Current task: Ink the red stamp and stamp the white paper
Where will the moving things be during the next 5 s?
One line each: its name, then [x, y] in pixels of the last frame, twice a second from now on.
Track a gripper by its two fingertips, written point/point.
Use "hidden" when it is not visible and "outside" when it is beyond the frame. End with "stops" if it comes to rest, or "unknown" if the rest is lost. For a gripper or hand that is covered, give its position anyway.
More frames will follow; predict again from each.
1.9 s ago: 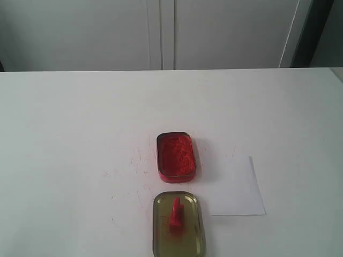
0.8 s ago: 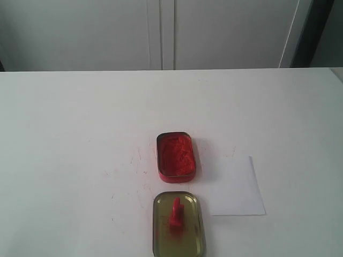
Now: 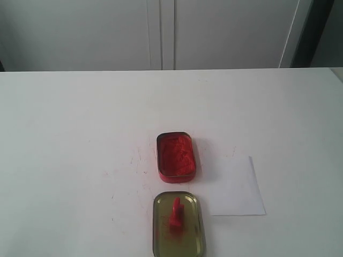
robot's right gripper: outside outside outside outside outside [328, 152]/[328, 152] [290, 159]/[290, 159] [239, 182]/[239, 181] [193, 200]/[193, 200] [180, 197]/[180, 197] [177, 202]/[184, 203]

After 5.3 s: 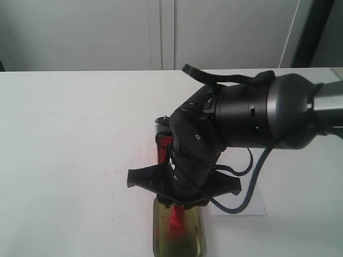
red stamp: [176, 214] [177, 215] [178, 217] [179, 211] [180, 177] [180, 144] [179, 137] [178, 147] [177, 155] [177, 158] [177, 159]
robot's right gripper: [167, 202]/[186, 203] [168, 211]/[187, 212] [172, 213]/[182, 213] [178, 213]/[185, 213] [181, 176]/[188, 175] [183, 134]/[190, 133] [172, 134]/[178, 133] [175, 149]/[181, 149] [171, 147]/[177, 147] [174, 159]/[179, 158] [174, 160]/[180, 159]

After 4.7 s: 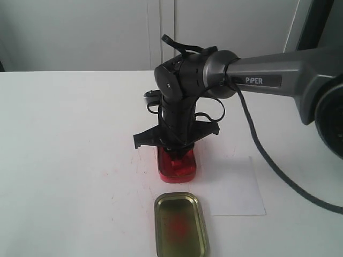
red stamp: [177, 159] [177, 159] [174, 142] [175, 143] [175, 144] [190, 148] [214, 155] [233, 162] [234, 164] [235, 167] [237, 173]
red ink paste tin: [176, 157] [176, 157] [174, 142] [171, 147] [168, 152] stops
robot's right gripper: [174, 160]/[180, 159] [173, 158]/[179, 157] [171, 142]/[177, 141] [171, 141]/[177, 140] [171, 141]/[177, 140] [173, 144]/[179, 143] [185, 156]/[191, 154] [236, 163]/[243, 162] [245, 173]/[251, 173] [239, 174]/[246, 174] [236, 179]/[242, 179]

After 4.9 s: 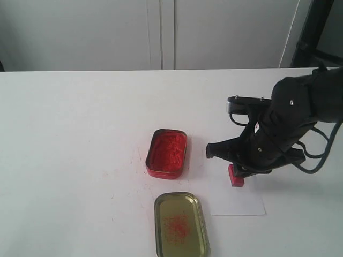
red stamp: [237, 173] [237, 173] [237, 173] [236, 172] [233, 175] [229, 175] [227, 171] [226, 170] [226, 170] [229, 174] [237, 181]
white paper: [234, 186] [234, 186] [234, 186] [234, 186] [233, 185] [231, 182] [228, 178] [227, 177] [227, 177] [231, 180] [240, 191]
robot's right gripper: [234, 172]/[240, 172] [233, 173]/[240, 174] [235, 174]/[241, 174] [234, 176]/[240, 176] [231, 174]/[237, 174] [227, 183]/[233, 183] [225, 181]/[231, 182] [225, 181]/[231, 181] [225, 179]/[230, 179] [225, 175]/[231, 175] [234, 180]/[240, 181]

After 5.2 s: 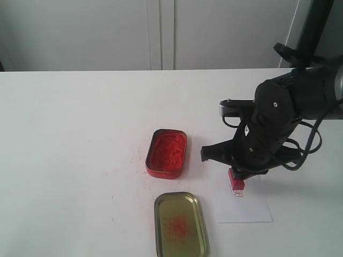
red stamp: [237, 177] [235, 174] [222, 162] [218, 138] [215, 137] [218, 138] [220, 143] [224, 147] [226, 149] stops
robot's right gripper: [234, 176]/[240, 177] [234, 173]/[240, 174] [214, 163]/[220, 163] [212, 137]/[217, 138] [210, 135]/[214, 138] [212, 136]/[216, 138] [214, 141]/[217, 145] [217, 135]/[231, 148] [235, 127]/[247, 137] [247, 127]/[247, 127] [306, 157]/[306, 157]

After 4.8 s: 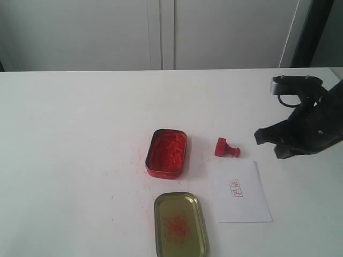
robot's right gripper: [273, 154]/[273, 154] [313, 149]/[313, 149] [342, 126]/outside outside outside outside outside outside outside outside outside

